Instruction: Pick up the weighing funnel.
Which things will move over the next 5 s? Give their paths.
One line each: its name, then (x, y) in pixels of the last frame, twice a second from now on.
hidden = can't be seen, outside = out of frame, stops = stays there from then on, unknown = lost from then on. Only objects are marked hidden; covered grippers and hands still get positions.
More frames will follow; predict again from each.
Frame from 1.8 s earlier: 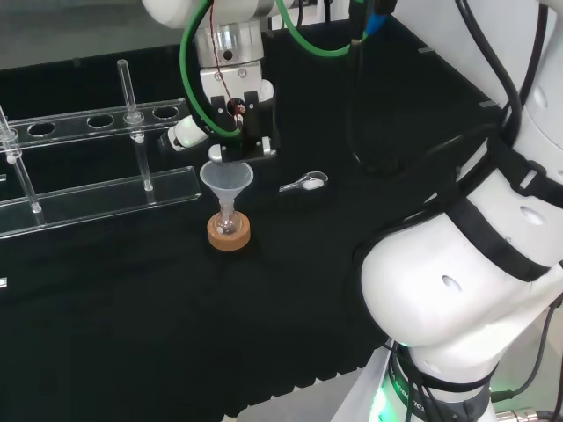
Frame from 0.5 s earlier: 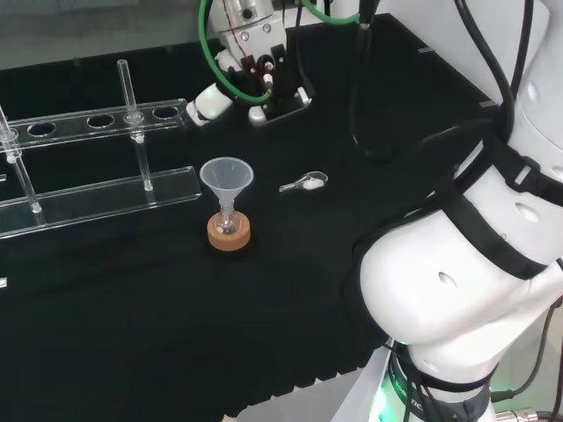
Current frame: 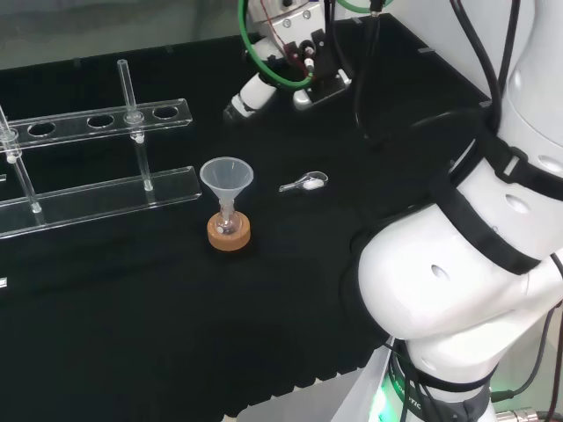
robot's hand: (240, 83) (261, 92) (270, 110) (274, 116) (294, 131) (298, 135) (303, 139) (310, 152) (310, 165) (313, 169) (315, 172)

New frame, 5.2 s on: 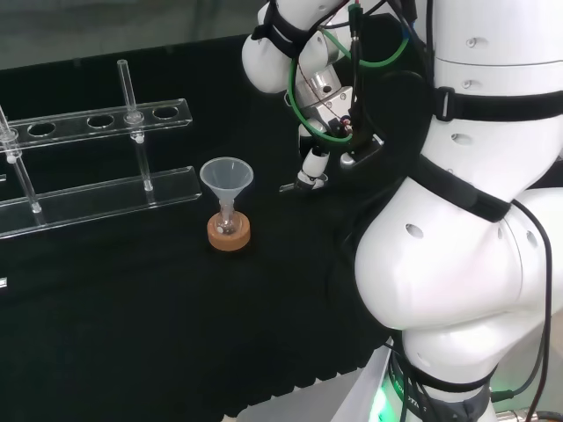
robot's hand: (313, 172) (314, 174) (319, 177) (318, 179) (309, 179) (317, 179) (321, 180) (316, 178) (314, 183) (313, 184) (309, 188)

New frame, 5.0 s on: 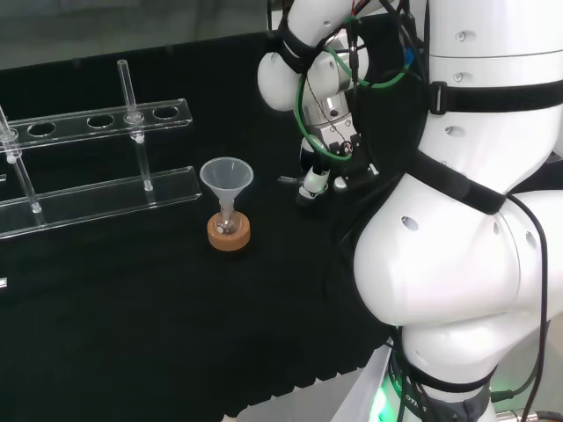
glass weighing funnel with white powder: (305, 185) (305, 191) (305, 191) (304, 192) (304, 192) (304, 191) (303, 190) (303, 186) (302, 179) (300, 171) (298, 162)
robot's hand: (310, 187) (310, 188) (311, 189) (313, 190) (314, 191) (314, 193) (315, 190) (320, 189) (319, 180) (318, 173) (316, 164)

